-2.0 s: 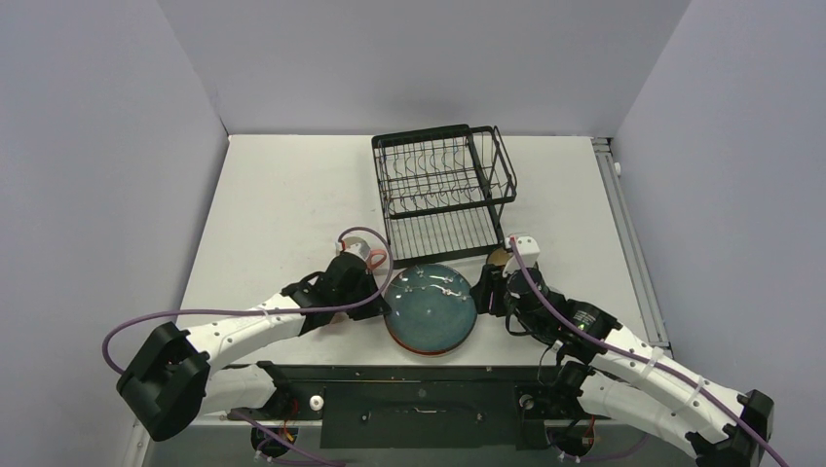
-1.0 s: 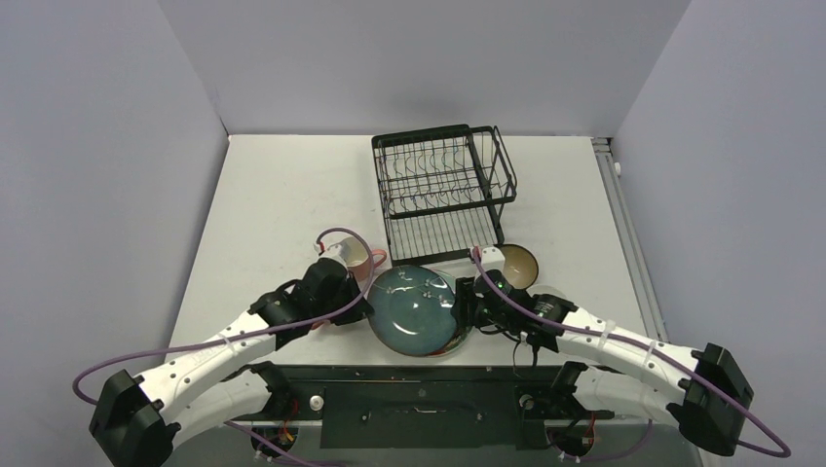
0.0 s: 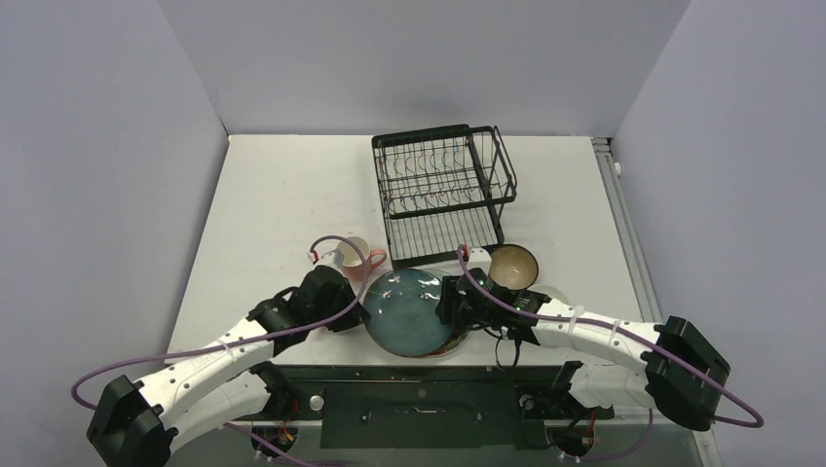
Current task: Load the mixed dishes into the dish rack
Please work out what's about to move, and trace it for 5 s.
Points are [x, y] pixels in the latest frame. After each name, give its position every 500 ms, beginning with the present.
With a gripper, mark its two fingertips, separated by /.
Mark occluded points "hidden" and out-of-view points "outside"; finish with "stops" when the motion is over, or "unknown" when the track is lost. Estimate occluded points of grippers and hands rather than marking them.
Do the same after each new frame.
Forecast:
robot's right gripper: [437, 312]/[453, 311] [436, 309]/[451, 310] [440, 301]/[452, 306] [444, 298]/[455, 303] [445, 295]/[456, 301] [444, 303]/[456, 308] [444, 303]/[456, 309] [438, 301]/[450, 306] [443, 308]/[445, 309] [446, 312]/[446, 312] [448, 314]/[448, 314]

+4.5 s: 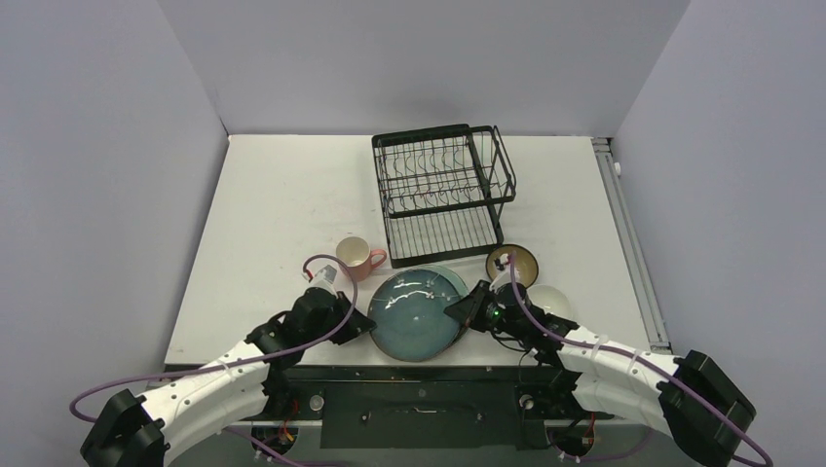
dark blue plate: [414, 315] [417, 319] [426, 317] [438, 316] [449, 310] [448, 281] [458, 226] [468, 173] [476, 155] [484, 138] [490, 123]
robot's left gripper: [372, 326]/[372, 326] [366, 330]/[371, 328] [353, 326]/[366, 322] [351, 307]/[369, 304] [345, 294]/[365, 294] [333, 290]/[356, 291] stops
robot's right gripper: [446, 312]/[447, 312] [448, 314]/[448, 315] [458, 311]/[459, 311] [471, 308]/[471, 308] [479, 300]/[480, 301] [482, 270]/[482, 270] [498, 215]/[499, 215] [507, 160]/[508, 160] [525, 130]/[525, 130] [523, 113]/[523, 113] [513, 105]/[514, 105]

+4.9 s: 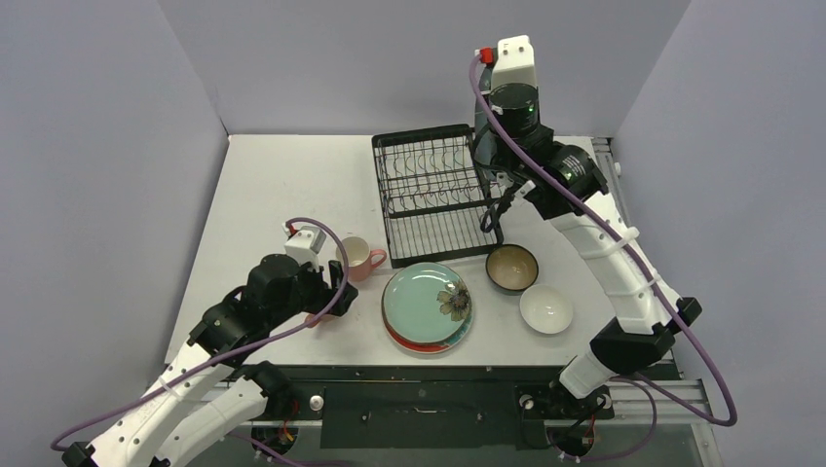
dark blue plate: [490, 123] [489, 123] [488, 125] [487, 131] [487, 138] stops
robot's left gripper: [330, 285]/[355, 289] [328, 284]/[353, 287] [327, 283]/[352, 287] [327, 283]/[352, 286] [326, 282]/[351, 285] [326, 282]/[351, 285] [326, 282]/[351, 285] [325, 282]/[351, 285] [322, 282]/[357, 286] [331, 283]/[363, 289] [342, 287]/[372, 293]
robot's right gripper: [514, 106]/[515, 106] [504, 105]/[504, 105] [508, 105]/[509, 105] [500, 113]/[501, 113] [495, 121]/[495, 121] [496, 125]/[496, 125] [498, 129]/[500, 128] [495, 128]/[516, 126] [513, 131]/[541, 130] [526, 181]/[557, 182] [517, 229]/[544, 229]

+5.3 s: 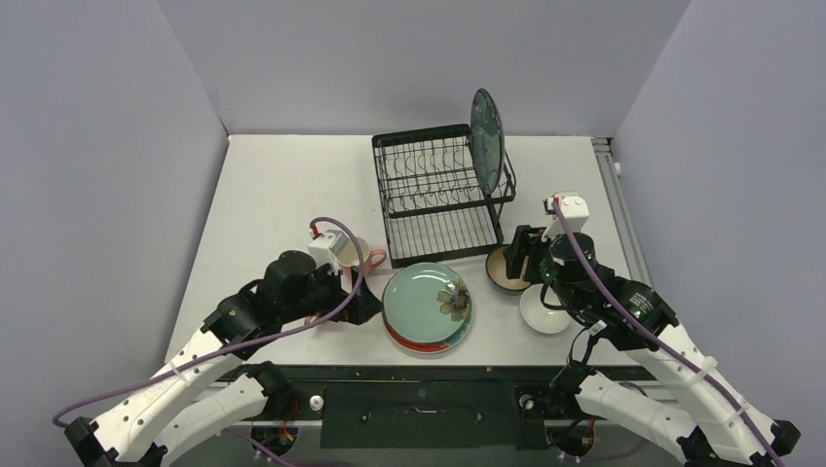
robot's left gripper: [355, 298]/[382, 304] [365, 309]/[388, 310] [379, 308]/[390, 308] [383, 308]/[389, 308] [387, 307]/[389, 307] stops
robot's right gripper: [504, 250]/[528, 249] [478, 279]/[498, 278] [472, 284]/[490, 284] [470, 285]/[487, 285] [468, 286]/[485, 286] [468, 291]/[485, 291] [463, 300]/[479, 301] [462, 303]/[478, 304] [464, 304]/[476, 305] [463, 298]/[472, 299] [453, 297]/[461, 298]

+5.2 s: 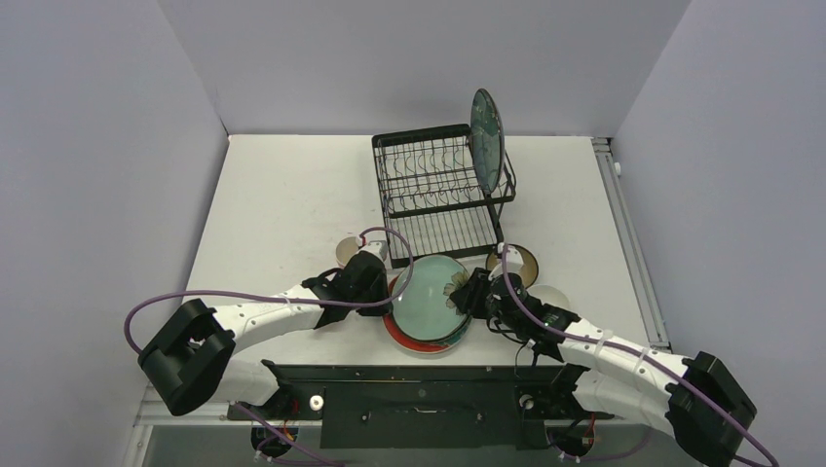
mint green flower plate: [432, 297] [431, 297] [429, 297] [436, 299] [447, 302] [461, 300] [467, 275] [466, 235] [447, 165] [441, 144] [434, 133]
robot's left gripper: [393, 307]/[393, 307] [393, 306]/[393, 306] [392, 307]/[392, 307] [390, 310]/[393, 310] [385, 307]/[394, 307] [377, 291]/[398, 294] [361, 282]/[390, 290] [344, 280]/[378, 293] [340, 287]/[374, 300] stops
robot's right gripper: [451, 297]/[458, 298] [446, 302]/[451, 303] [445, 300]/[447, 300] [451, 303]/[453, 303] [463, 303]/[466, 303] [479, 303]/[481, 304] [491, 286]/[494, 286] [495, 244]/[498, 244] [470, 164]/[473, 164] [463, 141]/[468, 140] [453, 134]/[457, 133]

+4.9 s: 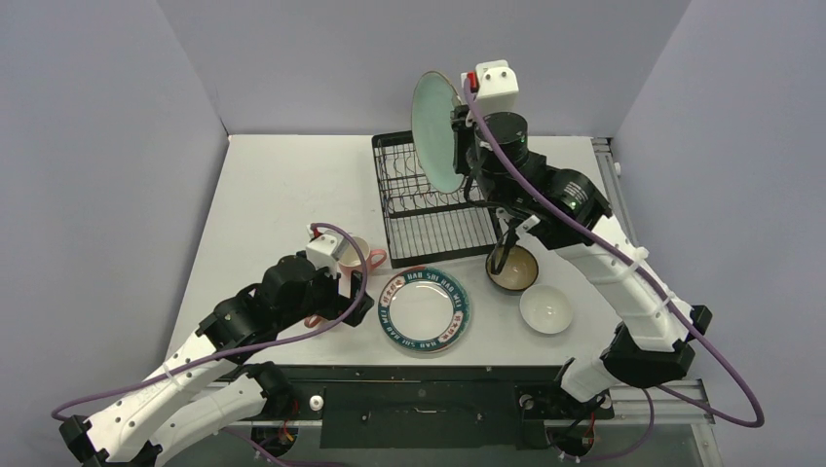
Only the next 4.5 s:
mint green flower plate: [438, 132] [438, 136] [448, 136] [454, 135] [453, 138] [453, 140] [456, 143] stops
robot's right gripper: [457, 133]/[461, 132] [449, 137]/[452, 136] [463, 127]/[466, 126] [472, 131]/[476, 130] [470, 133]/[474, 132] [464, 139]/[468, 138] [463, 145]/[466, 144] [472, 145]/[476, 145] stops

